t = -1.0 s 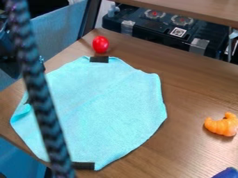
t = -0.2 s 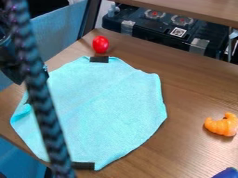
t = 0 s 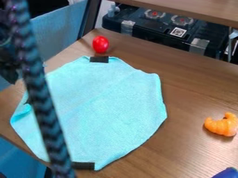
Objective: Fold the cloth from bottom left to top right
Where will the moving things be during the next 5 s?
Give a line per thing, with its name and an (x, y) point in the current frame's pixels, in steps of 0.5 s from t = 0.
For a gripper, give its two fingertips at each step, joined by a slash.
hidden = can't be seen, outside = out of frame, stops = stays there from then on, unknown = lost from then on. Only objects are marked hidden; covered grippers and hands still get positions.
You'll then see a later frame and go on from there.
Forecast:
light blue cloth: (90, 110) (90, 110) (90, 110) (90, 110) (90, 110) (90, 110) (91, 109) (92, 109) (93, 108) (104, 109) (115, 109)
black robot gripper: (13, 84)/(37, 85) (17, 89)/(41, 91) (23, 96)/(46, 97) (24, 96)/(48, 97) (26, 97)/(49, 98) (24, 97)/(46, 98) (26, 93)/(45, 94) (36, 85)/(48, 86) (45, 77)/(50, 77) (81, 73)/(88, 73) (116, 70)/(123, 70)

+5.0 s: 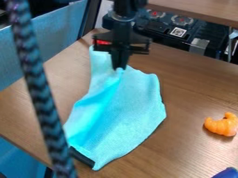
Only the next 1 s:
light blue cloth: (115, 109) (128, 109) (133, 113)
black robot gripper: (116, 70)/(123, 70) (148, 75)/(156, 76) (159, 80)/(178, 82)

